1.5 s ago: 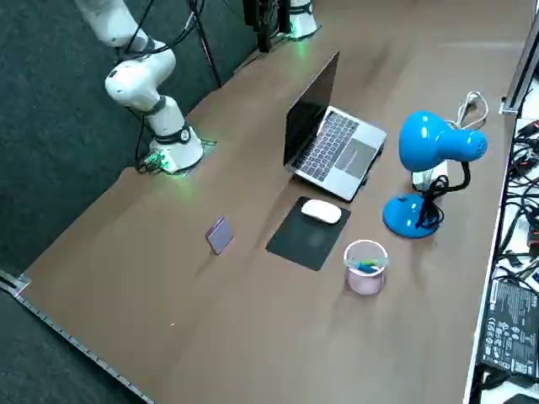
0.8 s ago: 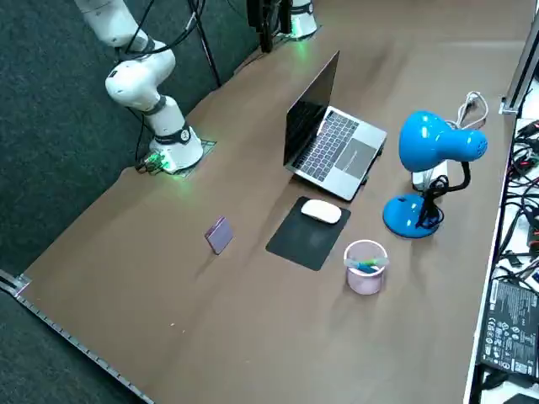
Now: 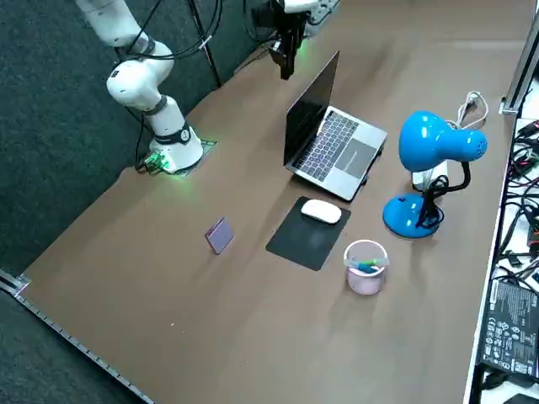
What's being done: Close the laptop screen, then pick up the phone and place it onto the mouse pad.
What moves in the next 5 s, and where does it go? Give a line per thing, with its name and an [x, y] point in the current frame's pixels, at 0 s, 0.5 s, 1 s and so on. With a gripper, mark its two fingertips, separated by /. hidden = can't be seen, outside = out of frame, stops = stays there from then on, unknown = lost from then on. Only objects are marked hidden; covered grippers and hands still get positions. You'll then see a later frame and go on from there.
silver laptop: [330, 137] [333, 142] [335, 147] [337, 148] stops
black robot gripper: [285, 78]/[290, 73] [302, 88]/[307, 83] [319, 97]/[324, 92] [329, 117]/[334, 113] [331, 135]/[335, 131] [324, 137]/[328, 132] [298, 153]/[301, 147] [253, 182]/[255, 176] [221, 205]/[223, 199] [219, 218]/[219, 210] [216, 231]/[214, 221]

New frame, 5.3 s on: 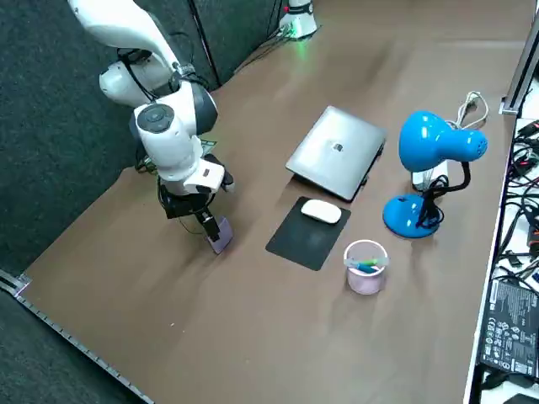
purple folding phone: [220, 235] [221, 234] [223, 233] [249, 222] [287, 205] [299, 216] [311, 228] [319, 237] stops
black robot gripper: [214, 240]/[211, 229] [217, 238]/[215, 229] [220, 237]/[218, 229] [248, 224]/[245, 217] [287, 206]/[285, 199] [300, 218]/[297, 211] [312, 229]/[309, 223] [321, 236]/[317, 230] [323, 236]/[320, 230] stops

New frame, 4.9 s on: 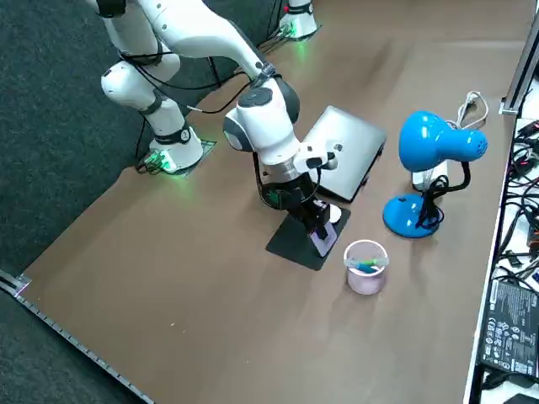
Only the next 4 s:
purple folding phone: [323, 237] [318, 238] [314, 239] stops
black robot gripper: [323, 238]/[322, 230] [325, 230]/[324, 218] [326, 221]/[327, 206] [328, 208]/[329, 189] [329, 175]/[324, 150] [325, 129]/[326, 100] [316, 99]/[322, 73] [304, 79]/[315, 56] [292, 59]/[308, 40]

